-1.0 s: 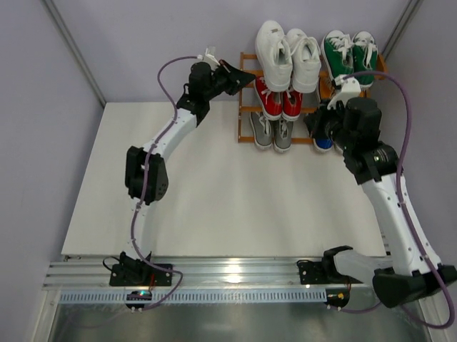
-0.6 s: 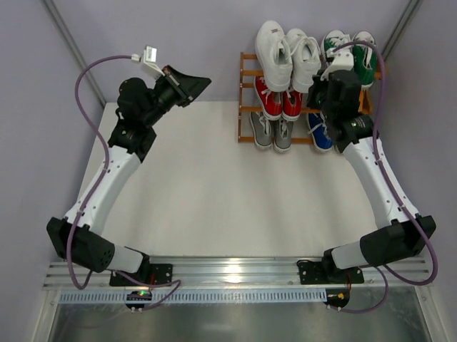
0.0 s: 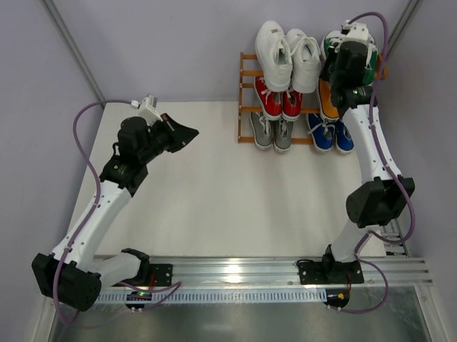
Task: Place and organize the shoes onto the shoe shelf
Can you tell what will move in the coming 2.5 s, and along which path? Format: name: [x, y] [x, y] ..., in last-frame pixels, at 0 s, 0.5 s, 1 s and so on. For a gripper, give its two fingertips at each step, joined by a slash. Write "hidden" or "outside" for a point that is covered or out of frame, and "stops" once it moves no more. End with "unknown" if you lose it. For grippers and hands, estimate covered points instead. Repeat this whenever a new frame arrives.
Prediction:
robot's left gripper: [197, 131]/[197, 131] [188, 134]/[188, 134] [182, 137]/[190, 134] [173, 144]/[193, 137] [167, 142]/[188, 136] [165, 144]/[186, 137]
robot's right gripper: [327, 64]/[327, 64] [312, 67]/[313, 67] [328, 63]/[344, 66] [332, 95]/[366, 96] [311, 128]/[339, 132] [325, 122]/[356, 123]

